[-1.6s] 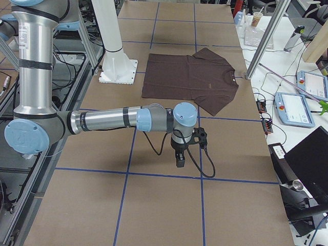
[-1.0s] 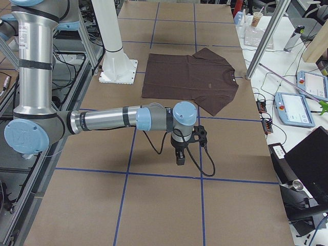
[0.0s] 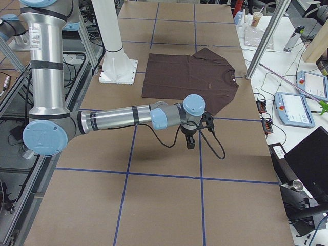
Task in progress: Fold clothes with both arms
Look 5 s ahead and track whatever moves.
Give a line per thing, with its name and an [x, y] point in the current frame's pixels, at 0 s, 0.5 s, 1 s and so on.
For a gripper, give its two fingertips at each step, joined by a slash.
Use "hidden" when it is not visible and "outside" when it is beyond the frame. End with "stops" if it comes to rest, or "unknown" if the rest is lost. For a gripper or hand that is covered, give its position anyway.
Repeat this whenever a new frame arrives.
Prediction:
robot's right gripper: [185, 130]/[189, 146] [205, 116]/[208, 130] [216, 105]/[215, 116] [219, 105]/[216, 115] [216, 108]/[213, 116] [214, 113]/[214, 115] [214, 113]/[214, 114] [215, 111]/[213, 118] [215, 112]/[213, 117] [214, 113]/[214, 113] [216, 99]/[215, 99]

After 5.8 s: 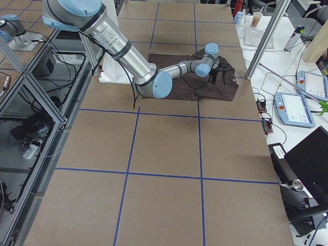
robot's left gripper: outside [194, 9]/[192, 11] [200, 32]/[200, 36] [204, 43]/[206, 47] [205, 45]/[207, 49] [205, 46]/[206, 50] [205, 46]/[206, 50] [205, 47]/[206, 51] [205, 48]/[206, 51] [207, 49]/[207, 49] [208, 56]/[208, 56]
robot's right gripper: [214, 82]/[214, 83] [210, 69]/[206, 79] [196, 68]/[191, 79] [192, 67]/[188, 79] [192, 68]/[187, 80] [192, 69]/[187, 81] stops

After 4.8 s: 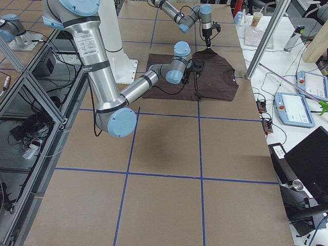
robot's left gripper: [208, 51]/[208, 51] [207, 62]/[207, 63] [207, 63]/[208, 65] [196, 56]/[199, 59] [188, 51]/[190, 53] [185, 50]/[187, 52] [183, 52]/[184, 53] stops
robot's right gripper: [192, 71]/[187, 83] [192, 72]/[187, 84] [192, 73]/[187, 84] [185, 68]/[179, 79] [163, 69]/[156, 79] [149, 79]/[141, 87] [146, 87]/[139, 93] [146, 91]/[139, 97] [146, 94]/[140, 99] [145, 96]/[142, 98] [144, 95]/[144, 96]

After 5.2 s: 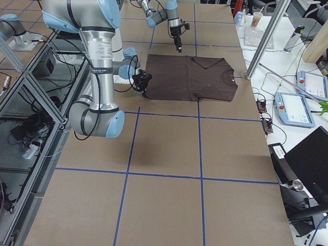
robot's left gripper: [179, 51]/[180, 53] [163, 48]/[165, 52] [154, 50]/[156, 54] [152, 52]/[154, 57] [151, 53]/[153, 58] [150, 54]/[152, 58] [150, 55]/[151, 58] [149, 56]/[149, 56] [148, 53]/[148, 53] [145, 47]/[145, 47] [148, 43]/[149, 43]
robot's right gripper: [145, 94]/[144, 94] [145, 93]/[145, 93] [145, 93]/[145, 93] [145, 93]/[145, 93] [145, 93]/[145, 93] [145, 93]/[145, 93] [145, 93]/[145, 93] [145, 93]/[145, 93] [145, 90]/[145, 90] [142, 84]/[141, 84] [149, 78]/[149, 78]

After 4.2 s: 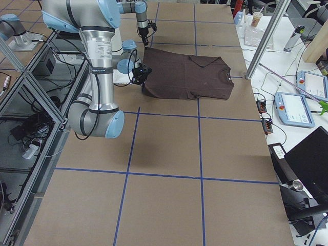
dark brown T-shirt: [186, 76] [188, 75] [191, 75] [196, 75] [200, 75] [202, 75] stops
robot's left gripper: [147, 50]/[147, 50] [144, 45]/[144, 45] [160, 43]/[161, 43] [185, 44]/[185, 44] [199, 44]/[199, 44] [207, 49]/[207, 49] [210, 48]/[210, 49] [210, 48]/[210, 49] [208, 49]/[210, 50] [206, 50]/[208, 52] [205, 51]/[207, 52]
robot's right gripper: [144, 87]/[143, 87] [142, 81]/[142, 82] [160, 77]/[160, 77] [188, 83]/[187, 84] [205, 87]/[204, 87] [215, 92]/[215, 92] [219, 92]/[219, 92] [219, 92]/[219, 93] [219, 88]/[216, 92] [205, 90]/[201, 96] [195, 91]/[189, 98]

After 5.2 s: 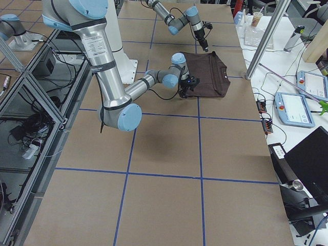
dark brown T-shirt: [203, 75] [203, 75] [197, 76] [190, 78] [182, 80] [172, 82] [165, 84] stops
robot's left gripper: [205, 50]/[207, 52] [205, 50]/[207, 52] [205, 50]/[208, 51] [205, 49]/[207, 50] [202, 47]/[205, 47] [197, 46]/[200, 46] [185, 47]/[189, 47] [174, 53]/[176, 55] [170, 56]/[172, 58] [170, 57]/[171, 58] [178, 53]/[178, 53]
robot's right gripper: [192, 91]/[186, 98] [188, 92]/[182, 98] [186, 93]/[183, 96] [180, 90]/[180, 90] [150, 82]/[150, 82] [135, 78]/[132, 80] [149, 68]/[141, 76] [159, 68]/[151, 77] stops

